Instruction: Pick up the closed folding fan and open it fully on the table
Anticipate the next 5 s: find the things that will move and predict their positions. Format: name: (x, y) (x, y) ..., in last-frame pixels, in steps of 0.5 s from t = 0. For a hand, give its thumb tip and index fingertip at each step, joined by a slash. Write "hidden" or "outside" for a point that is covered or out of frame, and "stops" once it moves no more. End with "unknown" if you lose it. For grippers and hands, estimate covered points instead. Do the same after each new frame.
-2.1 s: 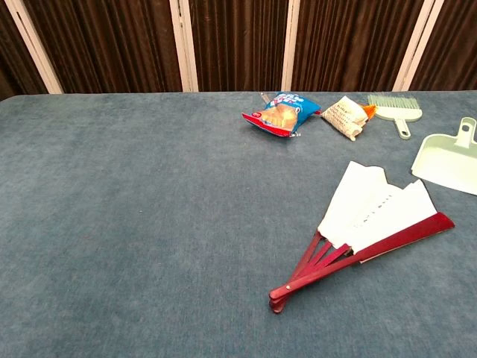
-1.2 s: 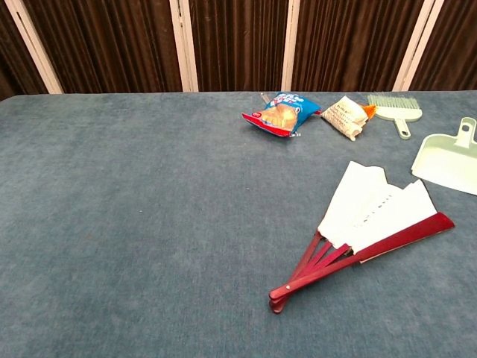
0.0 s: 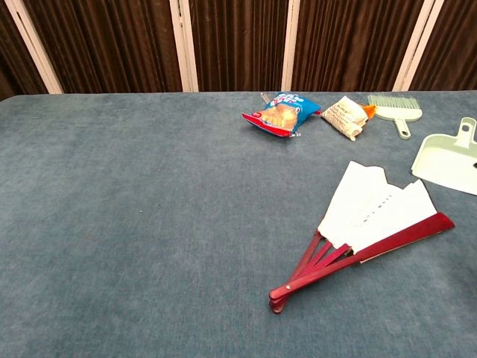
red and white folding fan: (367, 225) (367, 225) (367, 225) (367, 225) (367, 225) (367, 225) (367, 225) (367, 226) (370, 226) (370, 218) (352, 180)
right robot hand: outside (468, 300)/(435, 239) (417, 284)/(392, 236) (382, 280)/(361, 239) (359, 277)/(346, 248) (353, 271)/(348, 254) (351, 271)/(348, 254) (351, 272)/(352, 258) (355, 266)/(360, 253) (363, 247)/(370, 235) (348, 186)/(365, 176)

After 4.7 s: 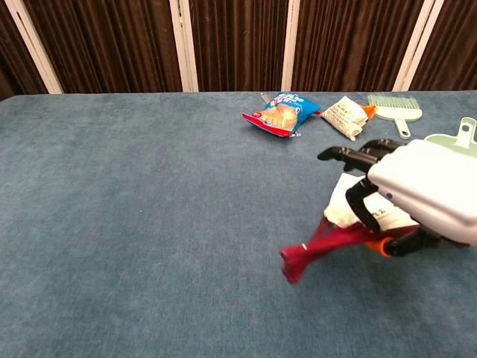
red and white folding fan: (369, 214) (341, 158) (277, 114) (161, 122) (130, 119) (119, 114) (110, 120) (112, 120) (118, 121) (137, 110) (165, 89)
left robot hand: outside outside outside outside outside outside (32, 183)/(39, 107) (61, 186)/(53, 116) (76, 167)/(66, 124) (69, 147)/(60, 111) (52, 115)/(45, 84)
right robot hand: (365, 240)/(376, 230) (337, 150)/(358, 140) (253, 76)/(270, 55) (123, 86)/(145, 60) (87, 86)/(112, 64) (70, 79)/(97, 59) (59, 84)/(85, 62) (62, 78)/(91, 57) (75, 72)/(104, 51) (122, 61)/(148, 39) (195, 45)/(218, 21)

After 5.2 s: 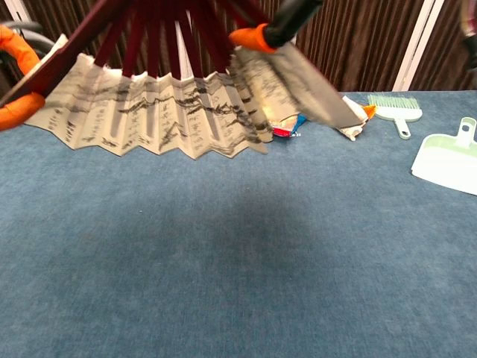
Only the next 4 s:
red and white folding fan: (179, 78) (205, 63) (227, 63) (242, 66) (235, 87) (294, 173) (294, 197) stops
left robot hand: (43, 98)/(37, 70) (51, 77)/(46, 52) (62, 59)/(60, 36) (72, 62)/(71, 40) (82, 72)/(88, 50) (72, 62)/(56, 0) (30, 29)/(0, 0) outside outside
right robot hand: (230, 37)/(252, 13) (291, 30)/(313, 7) (327, 42)/(350, 23) (351, 58)/(373, 41) (352, 85)/(367, 66) (396, 154)/(370, 108) (454, 149)/(391, 85) (470, 133)/(427, 54) outside

